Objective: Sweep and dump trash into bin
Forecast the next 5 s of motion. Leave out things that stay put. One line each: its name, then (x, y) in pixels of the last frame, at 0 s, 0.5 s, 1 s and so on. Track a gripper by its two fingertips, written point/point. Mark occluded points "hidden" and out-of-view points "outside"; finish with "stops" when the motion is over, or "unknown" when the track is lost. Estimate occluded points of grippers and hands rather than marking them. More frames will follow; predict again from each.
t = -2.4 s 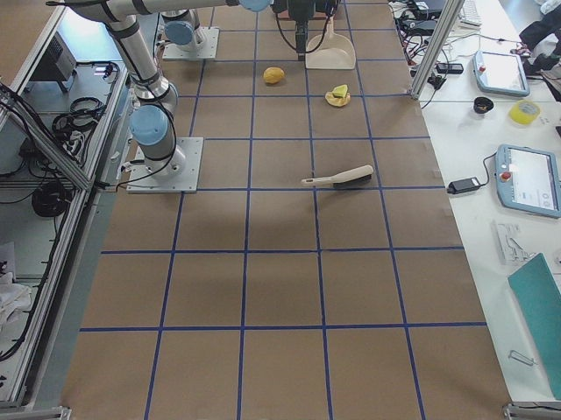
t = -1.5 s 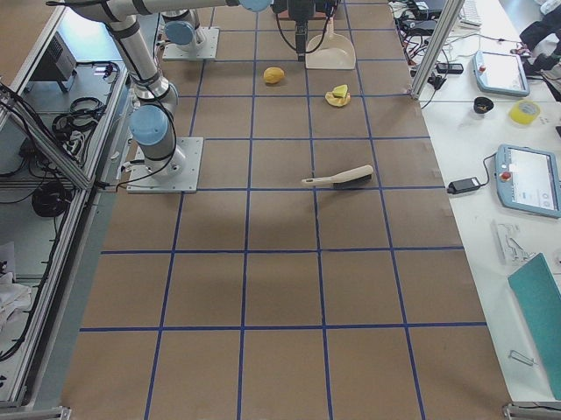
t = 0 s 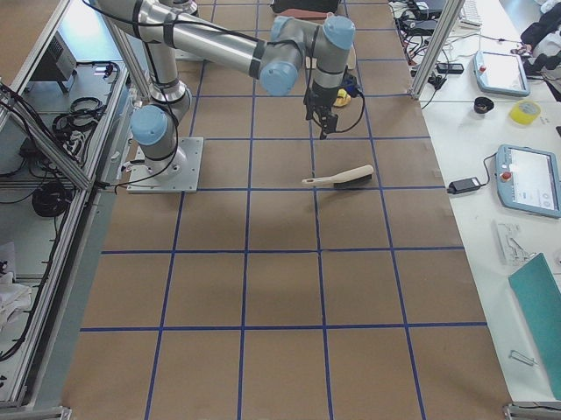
beige hand brush with black bristles: (343, 178) (343, 178) (343, 178) (343, 178) (344, 169) (345, 157) (347, 145) (344, 131) (338, 116) (333, 100) (334, 86)
beige dustpan: (330, 49) (330, 49) (330, 49) (330, 49) (332, 48) (335, 48) (337, 47) (339, 50) (339, 57) (340, 62) (340, 63)
curved pale croissant piece: (337, 100) (337, 100) (337, 100) (337, 100) hidden hidden hidden hidden hidden (338, 98) (342, 88)
robot's left gripper: outside outside (318, 7)/(336, 7) (323, 18)/(341, 18) (324, 23)/(342, 22) (327, 26)/(339, 25) (333, 24)/(339, 23) (340, 23)/(347, 22) (340, 28)/(346, 28) (339, 32)/(346, 32) (339, 33)/(346, 33)
robot's right gripper: (310, 123)/(323, 141) (317, 166)/(330, 185) (306, 173)/(318, 193) (307, 179)/(314, 192) (309, 183)/(313, 189) (313, 179)/(316, 184) (316, 156)/(319, 161) (310, 124)/(313, 128) (305, 107)/(306, 110) (300, 96)/(300, 99) (300, 88)/(299, 93)

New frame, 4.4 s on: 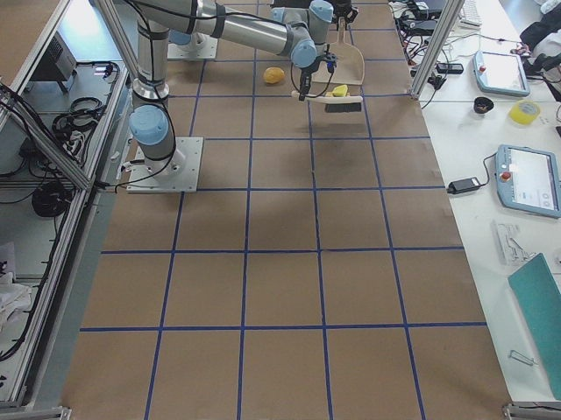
beige hand brush with black bristles: (333, 102) (334, 88) (335, 73) (333, 65) (327, 63) (321, 61) (299, 68) (278, 74) (261, 79) (262, 79) (266, 75)
beige dustpan: (340, 62) (340, 62) (340, 63) (340, 62) (340, 61) (339, 59) (318, 57) (297, 54) (281, 53) stops
yellow sponge piece: (340, 91) hidden hidden hidden hidden (349, 52) (327, 52) (306, 51) (290, 50) stops
curved pale croissant piece: (337, 100) (341, 90) (345, 79) (347, 73) (346, 71) (345, 69) (324, 67) (303, 65) (287, 63) stops
robot's left gripper: (339, 31)/(346, 31) (339, 33)/(346, 33) (340, 33)/(347, 33) (340, 33)/(347, 33) (339, 33)/(346, 33) (339, 29)/(346, 29) (323, 19)/(330, 19) (297, 21)/(303, 22) (283, 26)/(289, 27) stops
robot's right gripper: (301, 97)/(301, 100) (299, 89)/(298, 94) (304, 74)/(304, 79) (303, 60)/(303, 65) (298, 54)/(298, 59) (289, 57)/(289, 62) (263, 65)/(262, 68) (236, 67)/(234, 69) (229, 62)/(226, 64) stops

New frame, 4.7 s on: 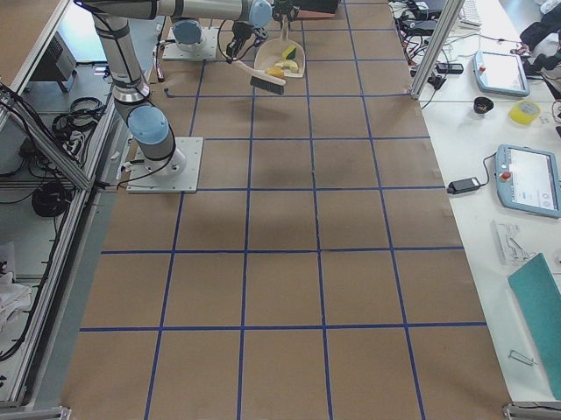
beige hand brush with black bristles: (262, 79) (268, 73) (274, 67) (280, 62) (290, 68) (300, 74) (310, 81) (323, 123) (335, 169) (335, 173) (335, 176)
beige dustpan: (280, 56) (281, 56) (282, 55) (283, 55) (286, 50) (289, 46) (292, 41) (299, 22) (307, 2) hidden hidden
round orange bread roll: (274, 73) (276, 68) (277, 62) (279, 56) (278, 52) (277, 48) (276, 44) hidden hidden hidden hidden
robot's left gripper: (283, 30)/(290, 30) (284, 29)/(290, 30) (284, 29)/(291, 29) (286, 28)/(292, 28) (286, 29)/(292, 29) (285, 29)/(292, 29) (294, 14)/(301, 14) outside outside outside outside
robot's right gripper: (231, 61)/(228, 63) (233, 60)/(231, 63) (242, 61)/(240, 64) (251, 55)/(250, 59) (249, 57)/(249, 61) (247, 58)/(247, 62) (275, 72)/(274, 76) (300, 123)/(300, 128) (300, 163)/(300, 169) (297, 177)/(297, 183) (298, 176)/(299, 182)

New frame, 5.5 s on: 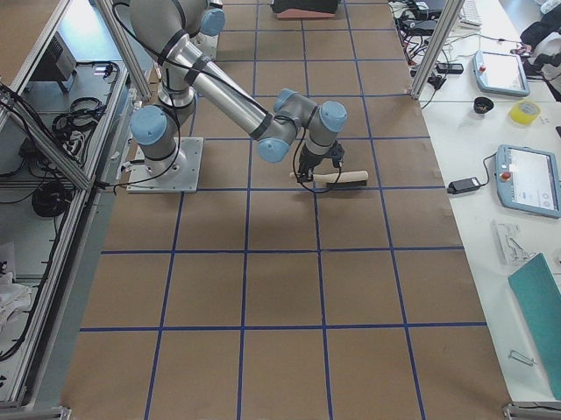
beige dustpan: hidden hidden hidden hidden hidden hidden hidden hidden hidden (334, 21) (337, 40)
robot's left gripper: outside outside outside outside outside outside outside outside outside outside (334, 16)/(341, 15)
robot's right gripper: (299, 177)/(299, 183) (302, 174)/(303, 187) (321, 157)/(323, 176) (322, 96)/(327, 117) (305, 45)/(306, 63) (297, 40)/(298, 56) stops

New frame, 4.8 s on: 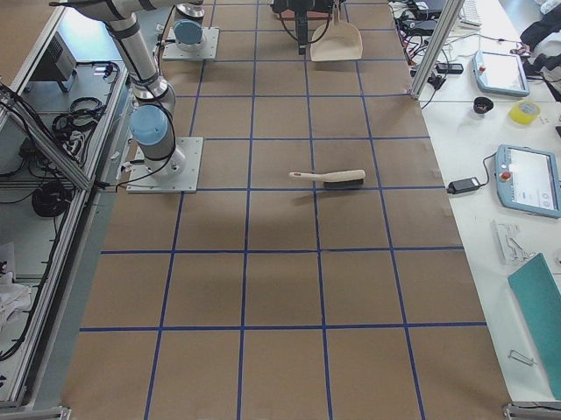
beige dustpan: (337, 39) (339, 43) (341, 47) (337, 48) (334, 49) (333, 50) stops
robot's left gripper: (333, 12)/(340, 12) (337, 20)/(343, 19) (335, 21)/(341, 20) (330, 21)/(336, 21) (330, 23)/(337, 23) (331, 24)/(337, 24) (329, 24)/(336, 23) (328, 21)/(341, 20) (335, 10)/(347, 13) (334, 8)/(344, 12) outside/(322, 4)

